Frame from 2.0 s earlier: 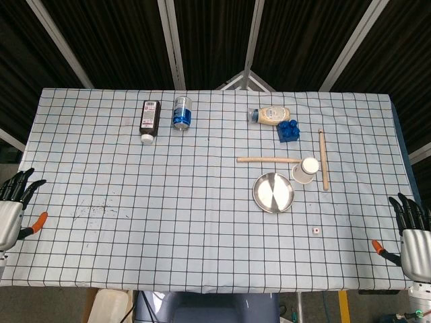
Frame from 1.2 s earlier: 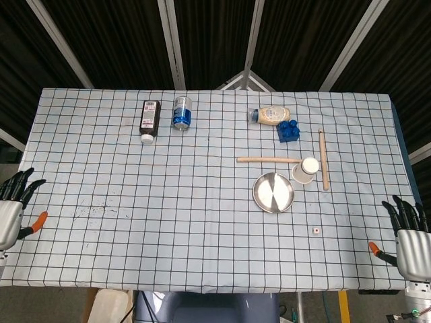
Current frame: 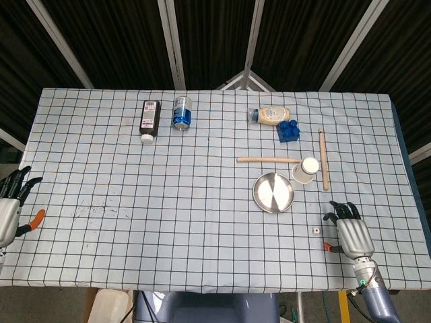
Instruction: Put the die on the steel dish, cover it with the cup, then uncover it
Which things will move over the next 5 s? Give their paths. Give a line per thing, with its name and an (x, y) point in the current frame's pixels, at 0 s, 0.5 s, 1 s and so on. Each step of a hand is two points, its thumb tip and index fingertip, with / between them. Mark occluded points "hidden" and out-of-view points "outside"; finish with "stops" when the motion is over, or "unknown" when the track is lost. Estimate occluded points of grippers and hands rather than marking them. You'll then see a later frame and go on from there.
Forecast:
right robot hand: (325, 244)/(324, 219) (323, 241)/(323, 220) (318, 232)/(318, 219) (316, 234)/(316, 221) (312, 234)/(311, 222) (311, 232)/(310, 220) (313, 233)/(312, 221) (313, 233)/(314, 226) (315, 233)/(316, 227) (317, 233)/(317, 225) (320, 233)/(320, 225)

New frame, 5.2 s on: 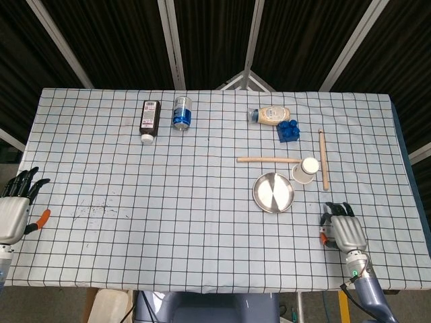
small white die: (322, 229) (323, 230) (323, 231) (311, 225) (294, 215) (271, 198) (271, 193) stops
right robot hand: (321, 233)/(321, 225) (322, 234)/(323, 227) (323, 234)/(324, 227) (312, 228)/(312, 222) (295, 219)/(295, 212) (273, 201)/(271, 194) (272, 196)/(271, 189) (273, 198)/(271, 191) (276, 196)/(271, 178) (280, 193)/(271, 161) (300, 184)/(295, 151)

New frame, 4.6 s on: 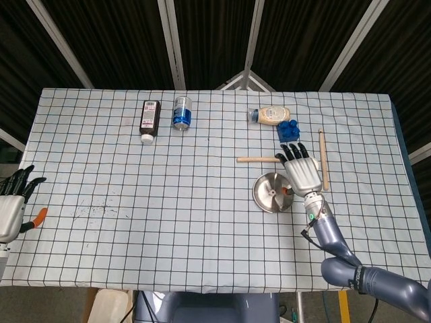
white paper cup: (305, 171) (305, 171) (305, 171) (305, 171) (305, 172) (305, 173) (307, 174) (307, 174) (296, 176) (281, 181) (275, 187)
right robot hand: (284, 190)/(275, 156) (304, 183)/(300, 150) (310, 181)/(308, 150) (306, 181)/(304, 156) (305, 178)/(303, 158) (306, 176)/(304, 158) (307, 176)/(305, 160) (308, 177)/(306, 160) (298, 180)/(295, 163) (284, 186)/(279, 168) (276, 192)/(271, 174)

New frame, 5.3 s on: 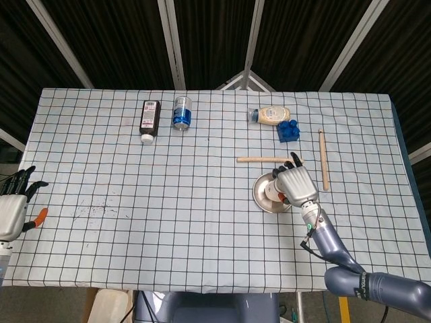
round steel dish: (273, 192) (273, 192) (273, 191) (275, 190) (277, 191) (276, 191) (278, 191) (278, 194) (280, 193) (283, 194) (281, 199)
right robot hand: (279, 194)/(274, 177) (278, 200)/(272, 183) (276, 198)/(269, 181) (277, 194)/(271, 178) (279, 203)/(272, 186) (275, 197)/(269, 181) (281, 194)/(275, 179) (279, 197)/(273, 184) (278, 193)/(272, 181) (283, 194)/(278, 181) (275, 200)/(269, 186)

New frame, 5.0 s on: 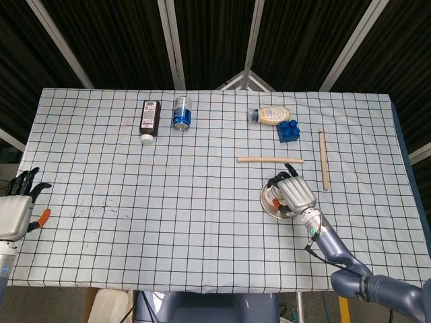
white paper cup: (277, 194) (278, 186) (282, 195) (272, 201) (267, 195) (278, 186) (317, 168) (315, 168) (311, 170) (310, 172) (310, 173)
right robot hand: (275, 200)/(269, 186) (275, 190)/(270, 178) (281, 200)/(276, 186) (268, 207)/(262, 194) (263, 199)/(256, 186) (273, 192)/(267, 178) (310, 173)/(308, 158) (310, 170)/(308, 156) (306, 172)/(303, 158) (303, 181)/(301, 156) (298, 184)/(297, 144)

